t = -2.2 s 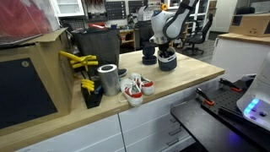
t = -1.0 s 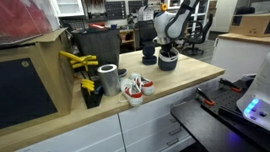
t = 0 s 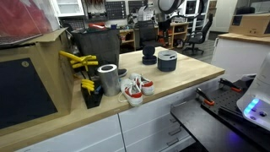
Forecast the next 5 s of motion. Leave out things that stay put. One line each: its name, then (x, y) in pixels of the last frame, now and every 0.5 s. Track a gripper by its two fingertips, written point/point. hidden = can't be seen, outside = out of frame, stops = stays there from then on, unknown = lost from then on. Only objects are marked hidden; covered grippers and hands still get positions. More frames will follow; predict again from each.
gripper: (167, 45)/(167, 46) (167, 45)/(167, 46) (170, 57)/(170, 58) (168, 59)/(170, 62) (166, 59)/(169, 63) (167, 59)/(169, 63) (167, 60)/(169, 63) (167, 60)/(169, 63) (167, 61)/(169, 64) (169, 62)/(169, 62) (168, 58)/(168, 59)

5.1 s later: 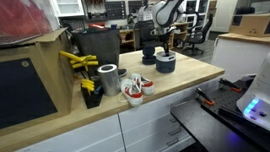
gripper: (168, 57)/(168, 57) (165, 51)/(165, 51) (165, 53)/(165, 53) (164, 51)/(164, 53) (166, 47)/(167, 50) (166, 46)/(167, 50) (166, 46)/(167, 50) (166, 46)/(167, 50) (166, 47)/(167, 50) (169, 50)/(169, 53) (171, 54)/(170, 56)

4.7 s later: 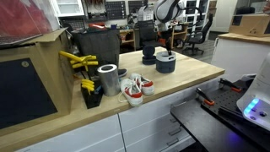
dark blue basket with white rim: (166, 62) (164, 63) (167, 63) (168, 63) (168, 63) (168, 63) (172, 63) (182, 62) (191, 60) (195, 60) (197, 60)
gripper: (170, 52)/(170, 55) (170, 55)/(170, 56) (173, 52)/(173, 53) (178, 47)/(178, 49) (179, 53)/(176, 56) (177, 56)/(173, 58) (177, 58)/(177, 59) (185, 57)/(185, 57) (193, 54)/(193, 55) (195, 54)/(195, 55) (197, 55)/(198, 57)

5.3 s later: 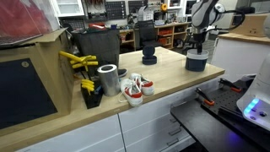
gripper: (198, 53)/(199, 57) (203, 47)/(206, 52) (209, 43)/(212, 48) (196, 45)/(204, 50) (186, 51)/(196, 53) (188, 49)/(200, 50) (193, 50)/(205, 51) (194, 53)/(206, 54) (193, 52)/(205, 54) (193, 53)/(205, 54) (194, 55)/(204, 56)

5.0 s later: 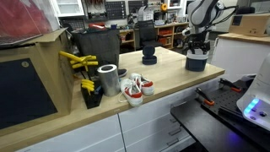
gripper: (194, 55)/(204, 56) (193, 56)/(202, 57) (192, 56)/(200, 58) (192, 56)/(198, 57) (192, 55)/(198, 57) (195, 53)/(200, 55) (197, 56)/(202, 58) (195, 58)/(199, 60) (195, 60)/(199, 61) stops

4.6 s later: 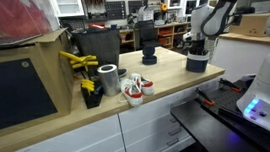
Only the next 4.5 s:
gripper: (195, 60)/(199, 61) (195, 60)/(199, 61) (197, 60)/(201, 62) (201, 63)/(202, 64) (202, 65)/(202, 65) (200, 64)/(200, 65) (198, 56)/(199, 57) (197, 54)/(199, 55) (195, 61)/(201, 63) (193, 59)/(202, 62)

